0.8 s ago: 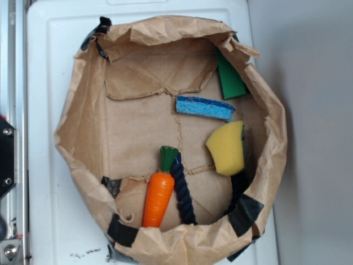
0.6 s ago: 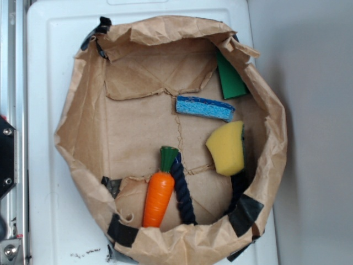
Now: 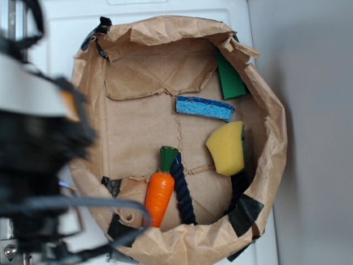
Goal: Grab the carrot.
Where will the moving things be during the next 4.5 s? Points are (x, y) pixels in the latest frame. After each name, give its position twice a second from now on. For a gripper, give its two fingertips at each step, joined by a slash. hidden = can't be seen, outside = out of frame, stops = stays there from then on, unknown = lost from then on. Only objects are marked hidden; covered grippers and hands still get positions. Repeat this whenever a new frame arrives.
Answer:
orange toy carrot with green stem: (159, 191) hidden hidden hidden (159, 191) (158, 190) (157, 188) (156, 185) (168, 154) (169, 133)
black robot gripper: (58, 124)/(55, 204) (159, 124)/(156, 195) (168, 123)/(166, 190) (176, 122)/(176, 186) (185, 120)/(186, 181) (168, 145)/(175, 190) (151, 169)/(164, 198) (138, 187)/(156, 204) (148, 153)/(168, 175) (145, 126)/(161, 156)

